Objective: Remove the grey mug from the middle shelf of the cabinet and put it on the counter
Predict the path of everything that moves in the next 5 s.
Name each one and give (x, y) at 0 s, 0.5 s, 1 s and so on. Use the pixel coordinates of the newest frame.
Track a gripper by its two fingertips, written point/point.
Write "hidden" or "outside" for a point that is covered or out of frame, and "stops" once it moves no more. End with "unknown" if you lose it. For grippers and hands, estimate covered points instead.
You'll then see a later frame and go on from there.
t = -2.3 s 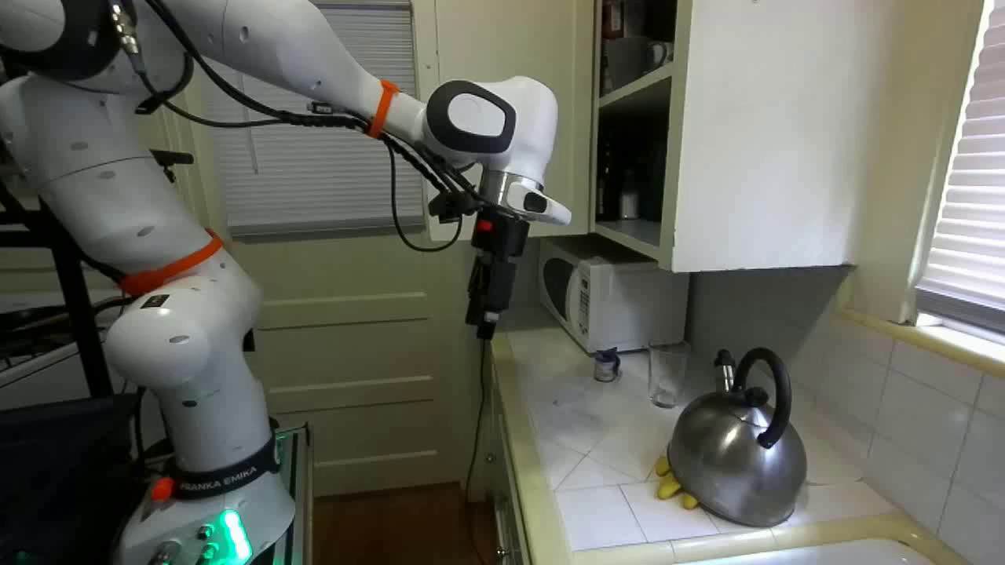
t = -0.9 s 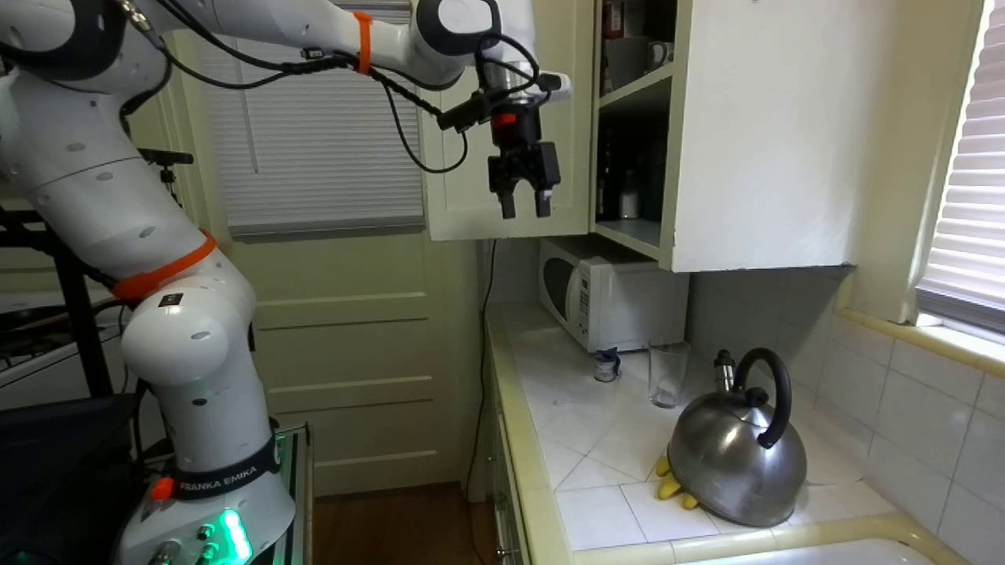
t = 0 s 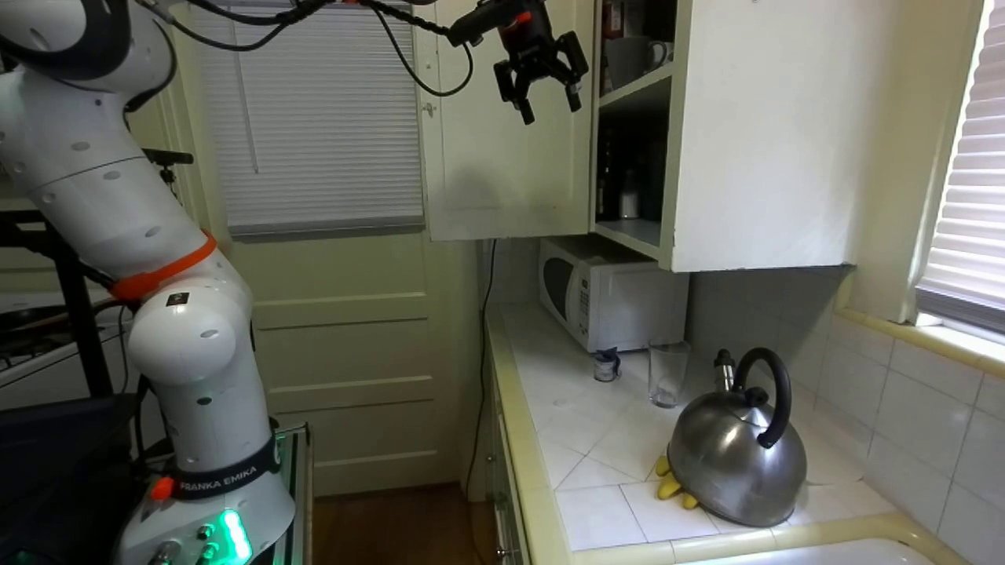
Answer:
gripper: (577, 111)/(533, 124) (580, 82)/(536, 102) (581, 34)/(541, 63) (608, 21)/(573, 54) (605, 22)/(572, 55) (608, 31)/(580, 63) (612, 33)/(588, 66) (619, 34)/(596, 67) (619, 46)/(603, 70) (618, 48)/(604, 68) (614, 58)/(610, 63)

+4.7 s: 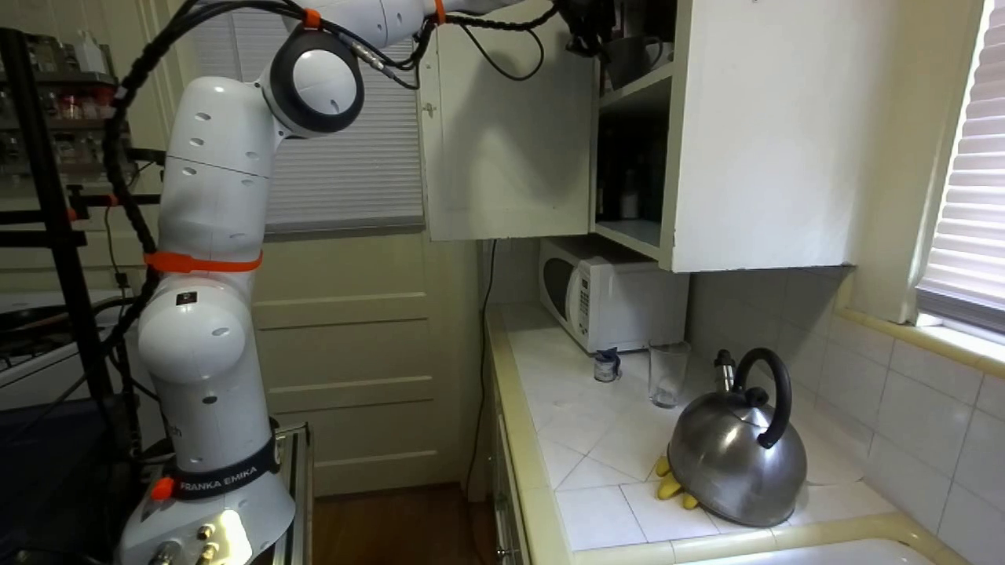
grey mug: (630, 60) (631, 53) (625, 41) (600, 29) (558, 29) (556, 84) (578, 181) (557, 256) (558, 289) (561, 320) (566, 352)
gripper: (615, 53)/(608, 63) (614, 60)/(611, 63) (608, 46)/(606, 49) (580, 26)/(577, 29) (536, 22)/(533, 24) (535, 75)/(532, 78) (563, 176)/(559, 177) (540, 247)/(536, 248) (536, 264)/(533, 264) (548, 331)/(544, 331) (551, 335)/(547, 335)

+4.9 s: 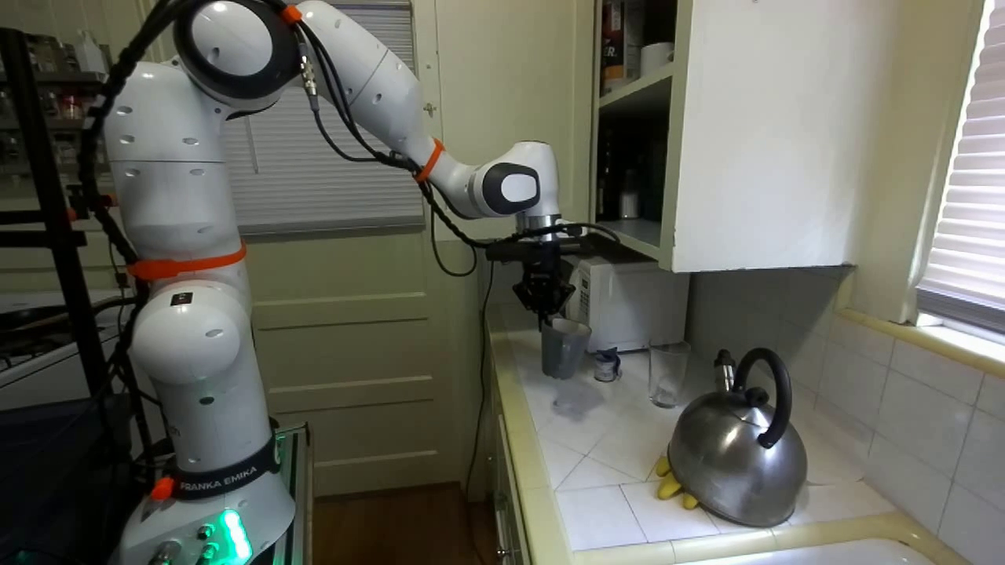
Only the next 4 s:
grey mug: (564, 347) (582, 376) (602, 387) (617, 388) (622, 394) stops
gripper: (549, 332)/(545, 331) (565, 366)/(562, 365) (589, 371)/(586, 370) (603, 372)/(599, 372) (606, 379)/(602, 379) (612, 377)/(600, 375) (616, 361)/(584, 357) (590, 317)/(564, 309) (590, 290)/(569, 282)

